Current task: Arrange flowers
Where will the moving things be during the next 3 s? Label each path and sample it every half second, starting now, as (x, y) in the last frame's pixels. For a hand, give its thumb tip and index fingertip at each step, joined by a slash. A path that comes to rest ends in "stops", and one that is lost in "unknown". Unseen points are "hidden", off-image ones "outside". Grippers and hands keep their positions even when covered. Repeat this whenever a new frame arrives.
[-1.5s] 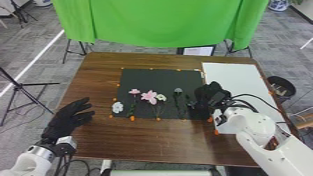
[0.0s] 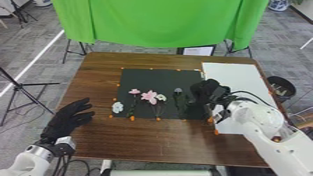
left hand: (89, 99)/(91, 106) (82, 92)/(85, 99) (75, 85)/(79, 92) (71, 80)/(76, 87) (73, 82)/(78, 89) (77, 84)/(82, 91) (84, 86)/(89, 93)
right hand: (193, 102)/(192, 93) (209, 80)/(210, 80) (226, 58)/(228, 66) (229, 63)/(224, 72) (236, 70)/(231, 79) (236, 72)/(232, 81) (233, 73)/(229, 82)

